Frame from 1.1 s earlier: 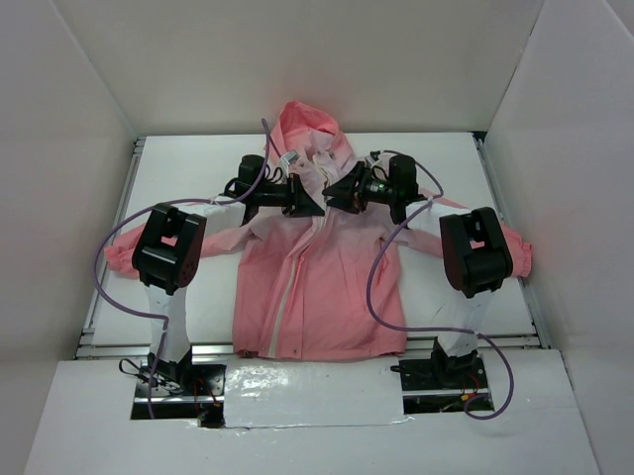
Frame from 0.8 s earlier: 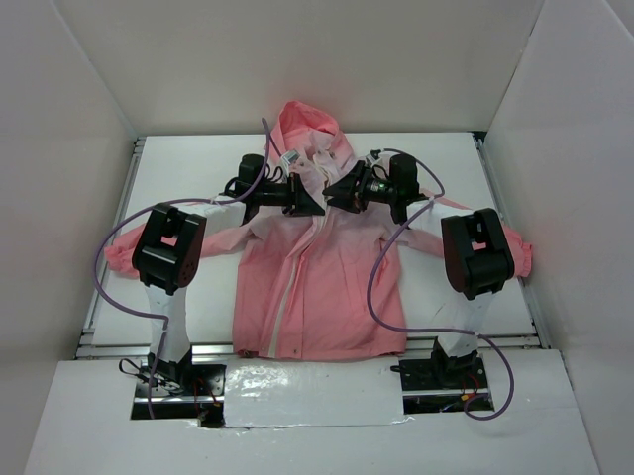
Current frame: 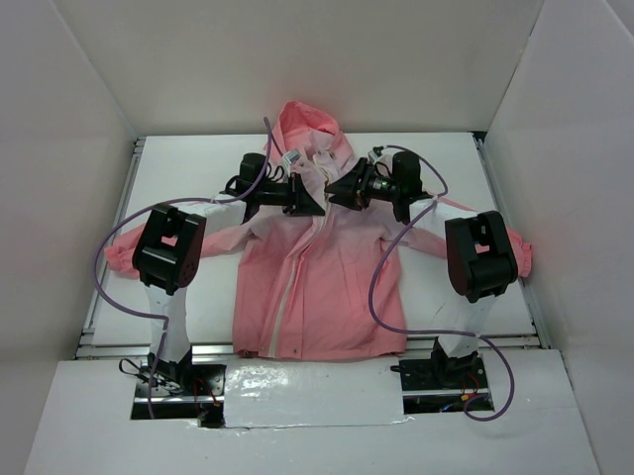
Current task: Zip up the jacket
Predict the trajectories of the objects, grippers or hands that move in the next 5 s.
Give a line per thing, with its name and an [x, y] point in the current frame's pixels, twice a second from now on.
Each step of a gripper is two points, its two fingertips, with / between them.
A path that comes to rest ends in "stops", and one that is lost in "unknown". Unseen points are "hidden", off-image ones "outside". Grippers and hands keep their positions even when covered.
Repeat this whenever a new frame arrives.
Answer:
robot's right gripper: [326, 189]/[330, 198] [327, 189]/[332, 199] [327, 188]/[331, 197] [326, 183]/[330, 193] [326, 186]/[329, 195] [326, 191]/[327, 194] [325, 194]/[325, 194] [322, 198]/[322, 199] [319, 199]/[320, 201] [320, 199]/[320, 199] [316, 159]/[316, 159]

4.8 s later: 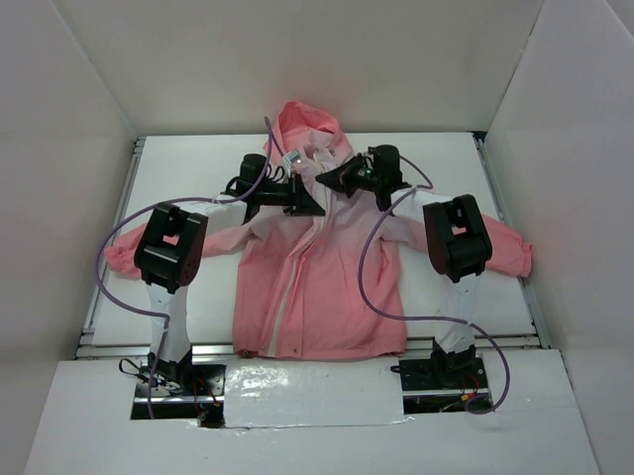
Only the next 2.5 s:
robot's left gripper: [324, 213]/[325, 213] [316, 213]/[316, 213] [308, 200]/[311, 200] [230, 183]/[259, 170] [157, 186]/[195, 170] [122, 268]/[161, 247]
robot's right gripper: [317, 177]/[317, 177] [324, 129]/[324, 129] [334, 102]/[335, 109] [377, 75]/[389, 98] [453, 197]/[485, 207] [476, 270]/[511, 280]

